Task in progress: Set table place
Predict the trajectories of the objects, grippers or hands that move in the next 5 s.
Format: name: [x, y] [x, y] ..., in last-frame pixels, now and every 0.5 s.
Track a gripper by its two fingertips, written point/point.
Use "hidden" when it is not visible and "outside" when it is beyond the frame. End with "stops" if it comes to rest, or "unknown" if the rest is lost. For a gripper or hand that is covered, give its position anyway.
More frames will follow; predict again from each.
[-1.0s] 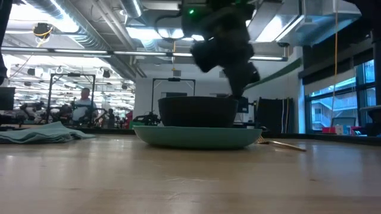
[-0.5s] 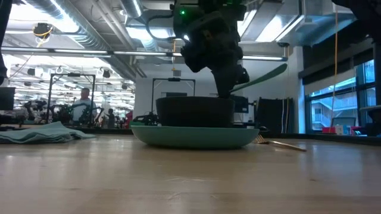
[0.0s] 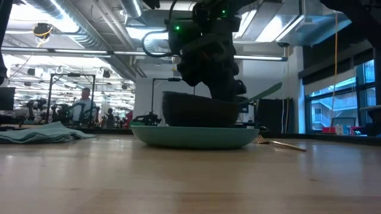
green spoon: [236, 105] [230, 100] stops
robot's left gripper: [155, 10]/[159, 9] [156, 10]/[159, 9] [155, 10]/[159, 9] outside outside outside outside [101, 15]/[100, 6] [111, 47]/[110, 39] [111, 69]/[111, 61] [110, 70]/[111, 64]
robot's right gripper: [220, 114]/[221, 115] [213, 115]/[216, 118] [189, 83]/[193, 87] [225, 2]/[226, 9] outside outside outside outside [310, 4]/[304, 13] [303, 35]/[299, 43] [302, 46]/[298, 53]

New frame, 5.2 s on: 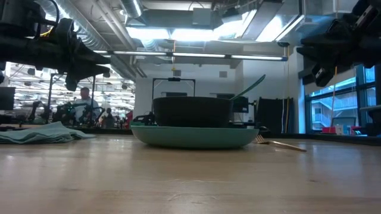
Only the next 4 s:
robot's left gripper: [110, 70]/[111, 63] [108, 65]/[107, 57] [106, 62]/[103, 53] stops
robot's right gripper: [302, 46]/[298, 53] [302, 61]/[299, 68] stops

